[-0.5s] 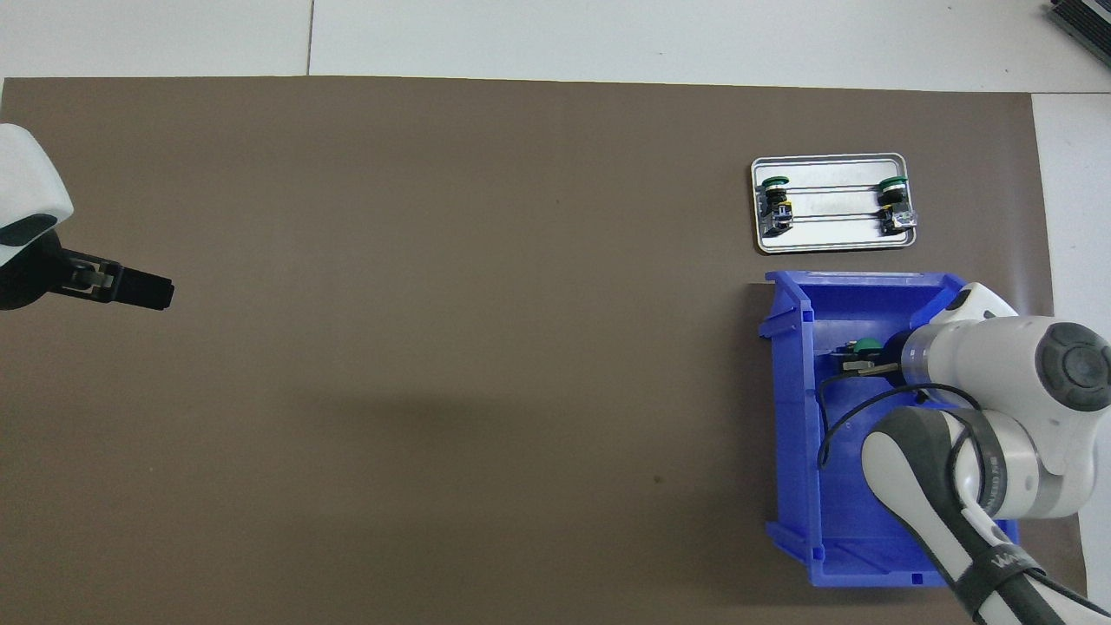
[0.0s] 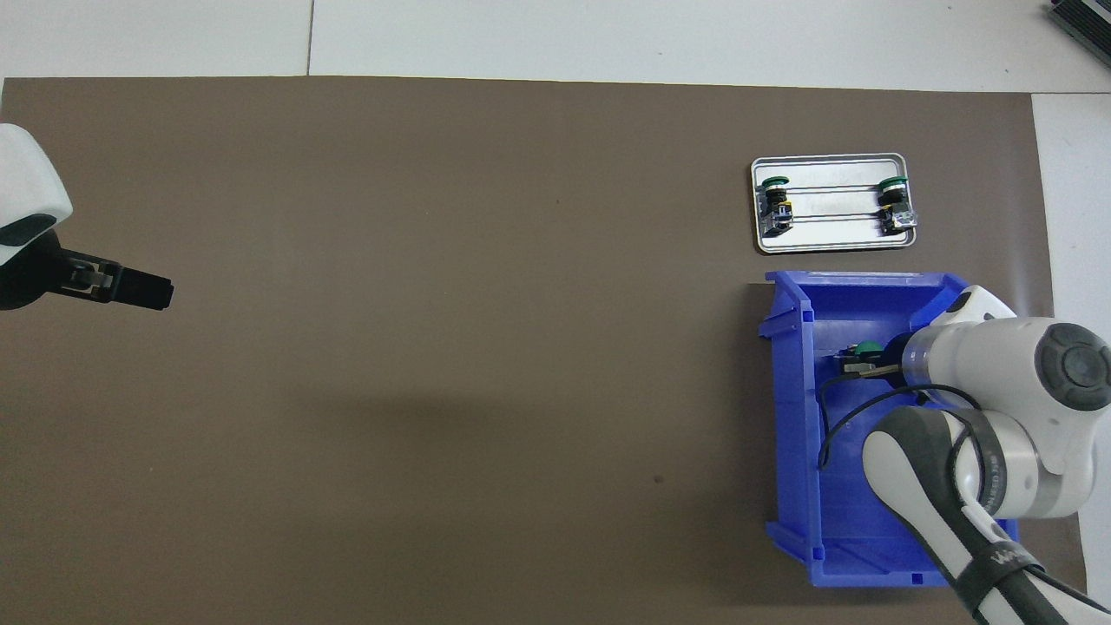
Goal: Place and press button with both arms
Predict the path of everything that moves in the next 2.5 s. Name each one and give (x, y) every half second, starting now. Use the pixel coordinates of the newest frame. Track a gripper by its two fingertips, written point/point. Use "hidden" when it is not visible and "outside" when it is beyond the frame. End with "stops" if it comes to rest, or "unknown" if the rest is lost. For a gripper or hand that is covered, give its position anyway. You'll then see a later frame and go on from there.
robot's right gripper: (875, 361)/(838, 365) (904, 338)/(839, 339) (959, 307)/(882, 297) (1078, 296)/(981, 281) (1085, 293)/(988, 284) (1091, 296)/(991, 292)

